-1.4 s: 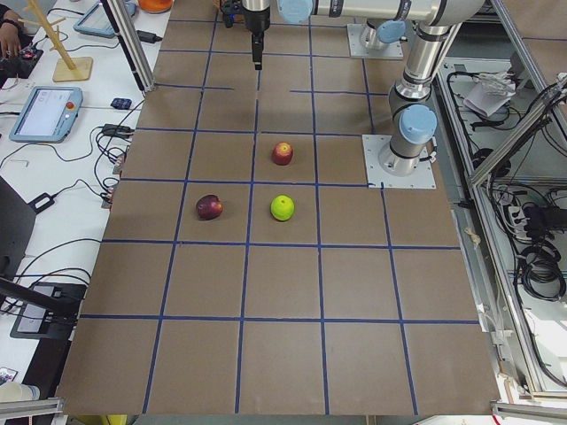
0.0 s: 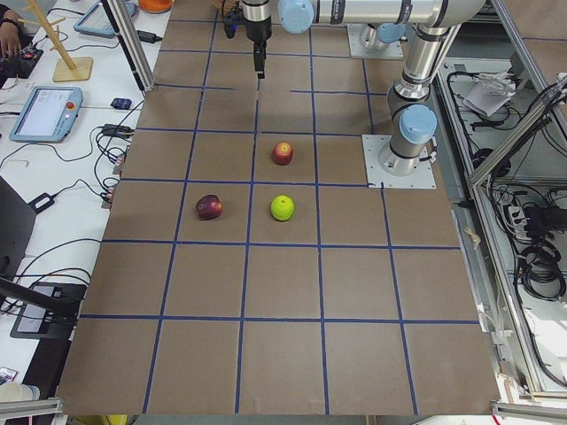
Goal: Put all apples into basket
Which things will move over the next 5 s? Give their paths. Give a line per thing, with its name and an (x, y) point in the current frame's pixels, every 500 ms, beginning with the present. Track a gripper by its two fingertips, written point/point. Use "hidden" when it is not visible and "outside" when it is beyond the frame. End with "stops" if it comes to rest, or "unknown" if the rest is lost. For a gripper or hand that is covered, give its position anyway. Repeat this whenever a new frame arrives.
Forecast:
red-yellow apple: (283, 153) (283, 153) (283, 153) (283, 153) (277, 151) (270, 145) (259, 112) (251, 85) (255, 86) (257, 86) hidden
robot's left gripper: (262, 81)/(264, 63) (270, 112)/(273, 94) (275, 146)/(278, 128) (282, 159)/(283, 141) (284, 164)/(286, 147) (268, 153)/(267, 138) (255, 115)/(251, 101) (256, 93)/(251, 81) (263, 92)/(258, 80) (259, 86)/(251, 70) (255, 99)/(249, 83)
robot's right gripper: outside outside outside outside (261, 0)/outside (261, 0)/outside (261, 0)/outside (261, 0)/outside (261, 0)/outside (261, 2)/outside (256, 29)/(256, 17)

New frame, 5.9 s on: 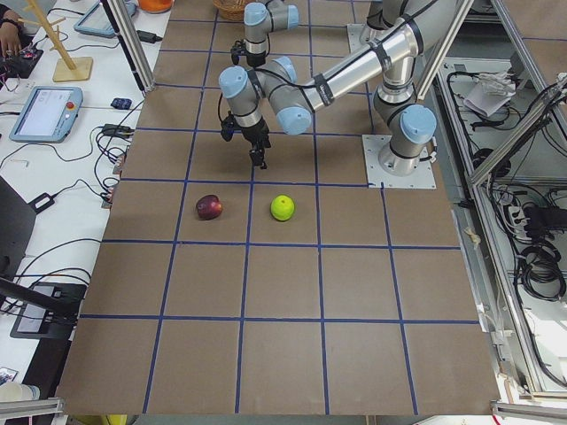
green apple: (283, 208) (283, 208) (283, 207) (280, 199) (269, 169) (258, 139) (254, 114) (257, 93) (258, 86) stops
robot's left gripper: (265, 172)/(269, 153) (271, 207)/(277, 186) (279, 217)/(286, 196) (280, 219)/(286, 199) (274, 206)/(277, 188) (259, 160)/(257, 144) (251, 115)/(242, 101) (256, 96)/(247, 83) (264, 96)/(254, 82) (256, 92)/(246, 76) (243, 120)/(239, 102)
robot's right gripper: (257, 94)/(258, 81) (254, 90)/(253, 75) (258, 95)/(257, 81) (252, 83)/(252, 73) (243, 28)/(244, 20) outside outside outside outside outside (245, 26)/(240, 18)

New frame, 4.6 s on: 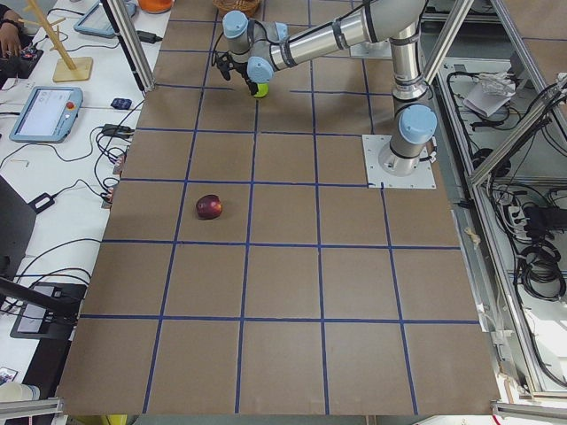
green apple: (259, 87) (259, 87) (259, 87) (259, 87) (254, 75) (247, 58) hidden hidden hidden hidden hidden
dark red apple: (209, 207) (209, 207) (209, 207) (209, 207) (209, 207) (209, 206) (226, 174) (246, 136) (254, 110) (257, 91) (259, 82)
robot's left gripper: (254, 94)/(245, 77) (239, 132)/(236, 114) (211, 173)/(214, 153) (207, 208)/(210, 187) (209, 217)/(212, 196) (211, 218)/(214, 198) (221, 199)/(222, 181) (252, 153)/(246, 138) (261, 107)/(251, 95) (262, 88)/(253, 77) (267, 90)/(257, 78)
robot's right gripper: outside (247, 38)/(243, 28) (254, 77)/(251, 64) (258, 90)/(256, 76) (260, 95)/(258, 82) (246, 62)/(246, 52) (234, 3)/outside outside outside outside outside

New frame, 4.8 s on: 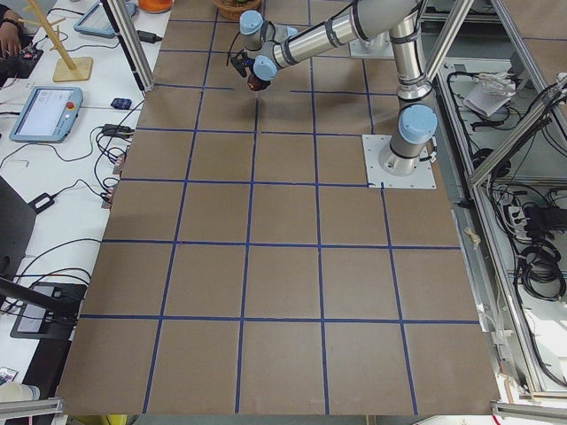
robot's left gripper: (265, 89)/(256, 78) (266, 87)/(255, 73) (263, 75)/(254, 59) (266, 65)/(264, 47) (265, 66)/(267, 48) (264, 66)/(265, 48) stops
robot's right gripper: outside (242, 5)/outside (250, 27)/(246, 19) (257, 59)/(248, 50) (268, 84)/(256, 74) (270, 93)/(259, 83) (264, 85)/(256, 76) (243, 24)/(240, 15) outside (242, 4)/outside outside

